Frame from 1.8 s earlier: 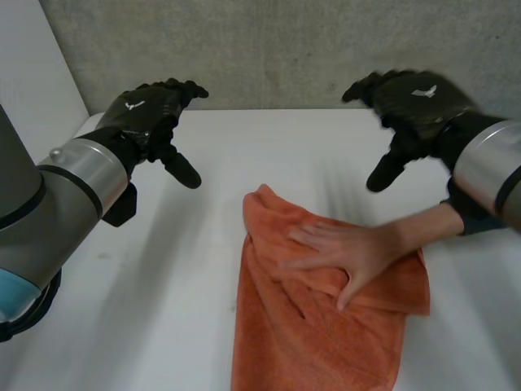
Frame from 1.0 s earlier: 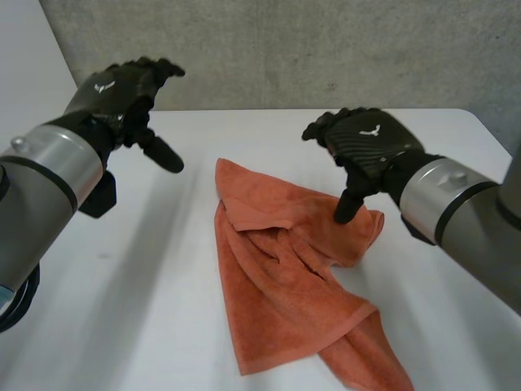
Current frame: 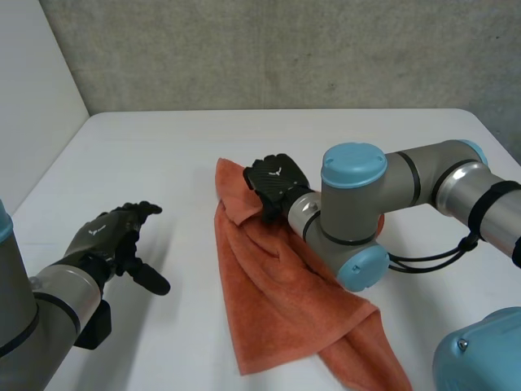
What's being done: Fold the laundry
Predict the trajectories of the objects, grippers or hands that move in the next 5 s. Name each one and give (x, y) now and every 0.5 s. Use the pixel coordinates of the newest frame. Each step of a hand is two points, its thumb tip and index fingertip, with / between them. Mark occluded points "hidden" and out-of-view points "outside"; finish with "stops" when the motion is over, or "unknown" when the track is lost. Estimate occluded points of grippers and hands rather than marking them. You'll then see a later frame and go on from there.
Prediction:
orange towel: (298, 274) (290, 229) (285, 186) (313, 181) (287, 204) (267, 211) (279, 206) (284, 214) (265, 218) stops
left robot hand: (165, 290)/(160, 210) (178, 267)/(170, 193) (203, 257)/(190, 187) (208, 226)/(196, 180) (167, 190)/(168, 163) (161, 202)/(165, 169) (171, 229)/(176, 179) (149, 245)/(170, 182) (118, 216)/(131, 184) (119, 222)/(128, 193) (119, 227)/(126, 202)
right robot hand: (267, 218)/(248, 182) outside outside outside (418, 183)/(406, 165) (411, 187)/(400, 170) (405, 197)/(394, 175) (423, 228)/(404, 175) (427, 257)/(399, 195) (400, 278)/(372, 213) (374, 298)/(346, 231)

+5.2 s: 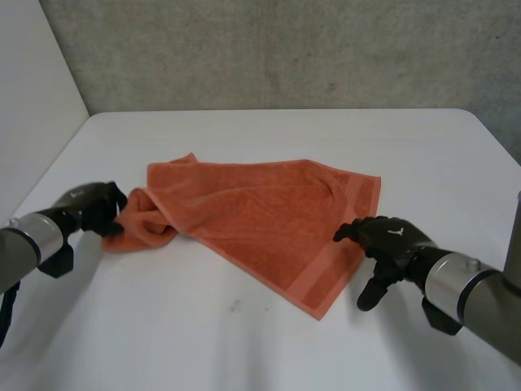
orange towel: (265, 218) (262, 216) (259, 214) (257, 212) (257, 199) (280, 195) (277, 65) (278, 106) (279, 190) (280, 223) (280, 223)
left robot hand: (120, 230)/(125, 206) (116, 222)/(120, 198) (112, 214)/(115, 190) (109, 208)/(112, 184) (118, 220)/(123, 200) (134, 229)/(145, 208) (111, 120)/(123, 86) (115, 166)/(131, 123) (126, 251)/(145, 200) (134, 278)/(150, 233) (135, 276)/(151, 236)
right robot hand: (363, 306)/(335, 239) (345, 303)/(323, 244) (328, 300)/(310, 250) (315, 292)/(303, 253) (409, 186)/(391, 154) (453, 229)/(425, 199) (458, 96)/(442, 59) (456, 129)/(443, 96) (454, 203)/(441, 176) (452, 234)/(439, 210) (452, 236)/(439, 211)

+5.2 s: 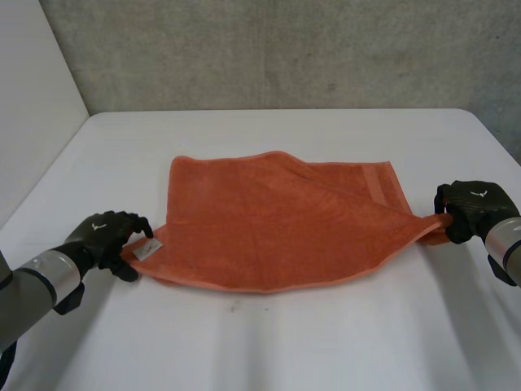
orange towel: (280, 223) (282, 221) (293, 219) (295, 96) (283, 142) (273, 197) (280, 211) (291, 218) (287, 177) (282, 154) (279, 201)
left robot hand: (134, 277)/(151, 236) (131, 251)/(137, 235) (84, 221)/(90, 204) outside outside (120, 204)/(125, 180) (95, 227)/(103, 203) (73, 242)/(84, 219) (94, 202)/(103, 179) (119, 178)/(126, 155) (130, 212)/(142, 177)
right robot hand: (452, 236)/(439, 212) (455, 231)/(443, 208) (501, 239)/(476, 213) outside outside (414, 250)/(400, 222) (447, 268)/(431, 249) (484, 280)/(464, 262) (462, 225)/(447, 204) (439, 186)/(428, 165) (427, 212)/(414, 182)

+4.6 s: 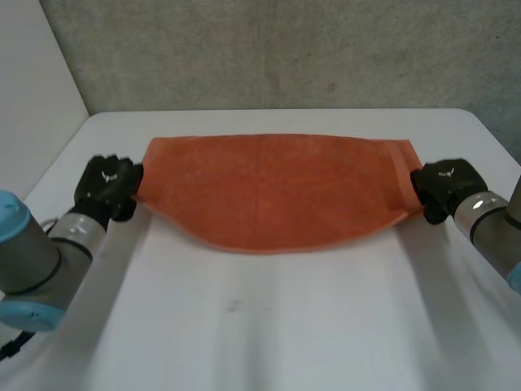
orange towel: (278, 188) (279, 204) (281, 220) (282, 226) (282, 226) (282, 226) (282, 226) (302, 228) (373, 234) (318, 238) (306, 239)
left robot hand: (130, 212)/(137, 187) (130, 211)/(144, 174) (130, 211)/(150, 162) (131, 218)/(152, 156) (135, 230)/(152, 160) (138, 238)/(154, 167) (138, 239)/(154, 168) (139, 240)/(155, 169) (138, 240)/(154, 169) (138, 241)/(154, 170) (153, 245)/(173, 171)
right robot hand: (431, 218)/(420, 198) (427, 211)/(413, 178) (422, 205)/(405, 158) (434, 228)/(417, 177) (460, 250)/(446, 211) (481, 246)/(470, 223) (468, 256)/(455, 225) (463, 248)/(454, 232) outside (299, 260)/(255, 216) (371, 272)/(347, 241)

